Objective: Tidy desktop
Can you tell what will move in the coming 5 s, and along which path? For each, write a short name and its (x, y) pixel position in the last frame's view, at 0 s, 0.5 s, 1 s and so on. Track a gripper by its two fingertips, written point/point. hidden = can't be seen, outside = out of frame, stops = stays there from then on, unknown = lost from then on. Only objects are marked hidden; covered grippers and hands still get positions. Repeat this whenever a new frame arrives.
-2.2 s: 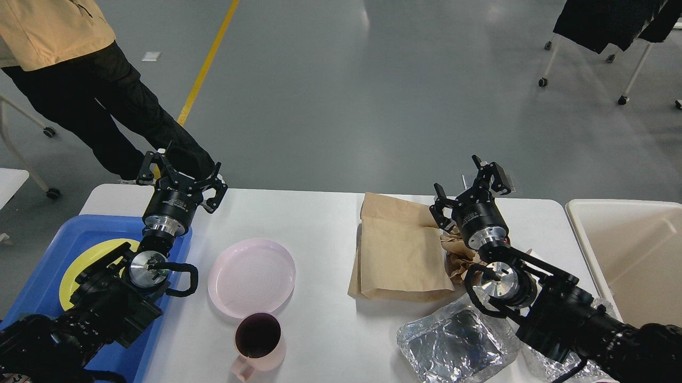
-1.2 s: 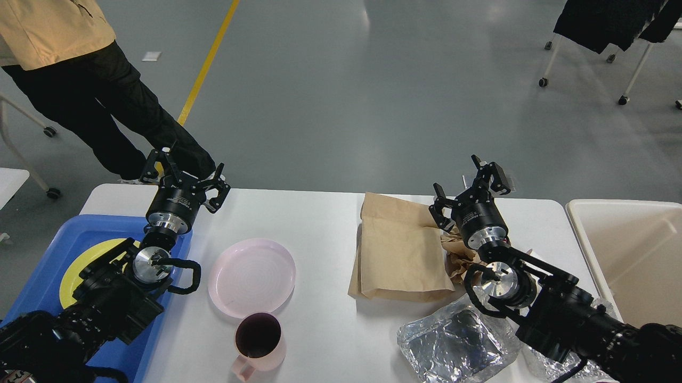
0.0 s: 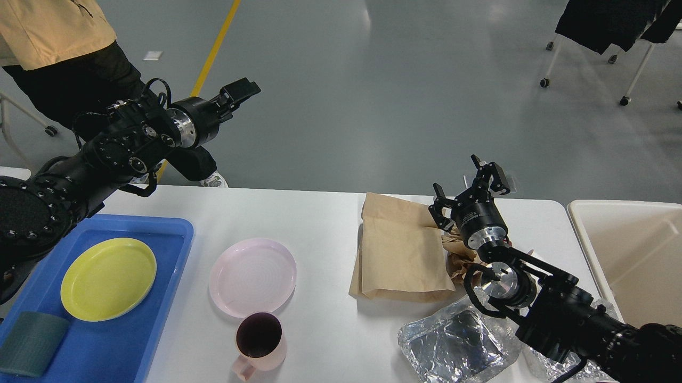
robot's left gripper: (253, 85)/(227, 109) (285, 114)/(249, 120) (285, 203)/(247, 192) (288, 204)/(251, 193) (288, 204)/(251, 193) (288, 204)/(251, 193) (291, 204)/(253, 193) (297, 166)/(258, 158) (296, 177)/(256, 169) (272, 217)/(228, 215) (248, 271)/(200, 271)

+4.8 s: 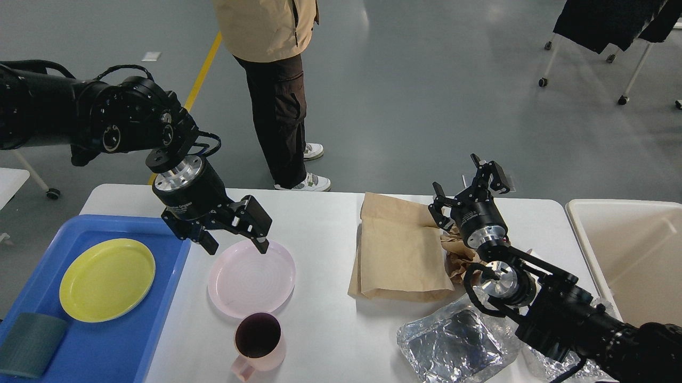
pink mug: (259, 346) (259, 346) (259, 346) (259, 346) (259, 346) (259, 346) (260, 347) (261, 348) (254, 350) (240, 351) (163, 305)
robot's left gripper: (261, 249)/(214, 250) (214, 321)/(164, 314) (219, 320)/(170, 321) (240, 317)/(193, 324) (254, 335)/(207, 342) (256, 341)/(211, 348) (257, 343)/(213, 350) (249, 350)/(221, 356) (235, 355)/(235, 355) (228, 356)/(228, 356) (148, 321)/(148, 321)

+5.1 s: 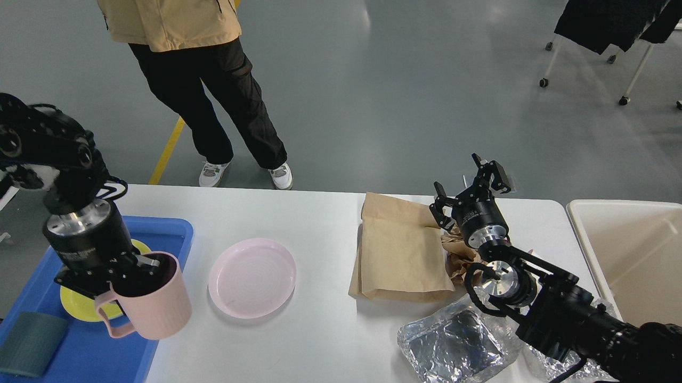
pink mug: (149, 297) (124, 313) (97, 337) (92, 352) (87, 352) (83, 351) (92, 352) (95, 358) stops
robot's left gripper: (132, 310)/(132, 310) (104, 320)/(104, 320) (74, 343)/(74, 343) (71, 358)/(68, 359) (88, 352)/(36, 360) (85, 355)/(26, 365) (95, 352)/(37, 362) (98, 350)/(41, 360) (80, 346)/(20, 358) (72, 272)/(6, 283) (146, 239)/(95, 257)

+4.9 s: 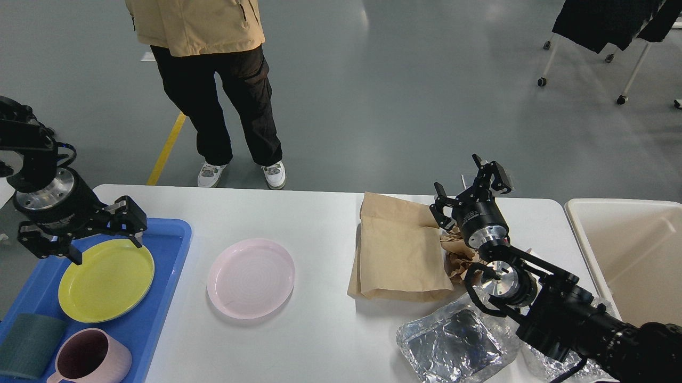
robot's left gripper: (136, 241)/(82, 257) (166, 250)/(121, 275) (170, 274)/(124, 301) (177, 246)/(133, 271) (196, 254)/(152, 278) (195, 252)/(152, 277) (197, 267)/(153, 291) (229, 302)/(185, 326) (231, 294)/(190, 318) (230, 292)/(194, 318) (230, 300)/(203, 321)

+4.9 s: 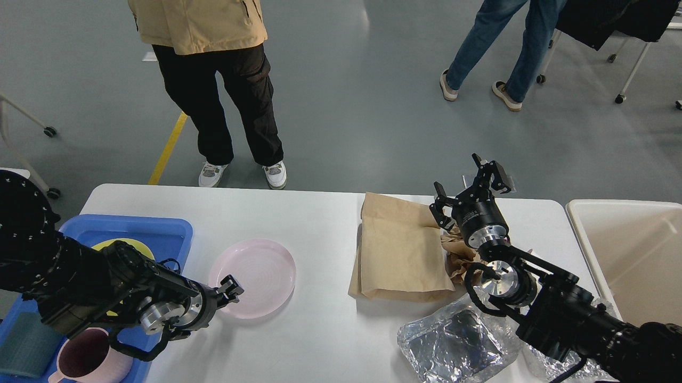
pink plate: (252, 279) (252, 279) (251, 281) (262, 294) (236, 268) (193, 225) (132, 255) (110, 266) stops
robot's left gripper: (229, 298)/(202, 319) (231, 305)/(218, 315) (230, 311)/(221, 318) (222, 318)/(222, 318) (203, 284)/(203, 284) (134, 239)/(134, 239) (84, 280)/(84, 280) (59, 296)/(58, 297) (69, 286)/(36, 317) (80, 280)/(40, 318) (80, 280)/(41, 318)

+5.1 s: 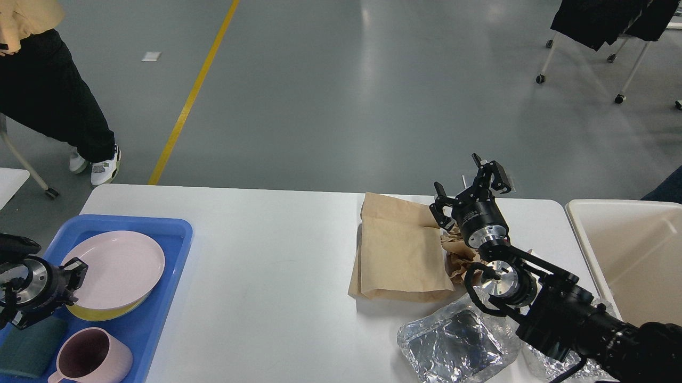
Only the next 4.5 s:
robot's left gripper: (80, 280)/(41, 318) (81, 282)/(41, 320) (83, 279)/(44, 316) (92, 261)/(57, 299) (97, 249)/(62, 286) (107, 252)/(71, 289) (106, 263)/(70, 301) (77, 248)/(45, 290) (169, 137)/(176, 180) (270, 147)/(294, 180)

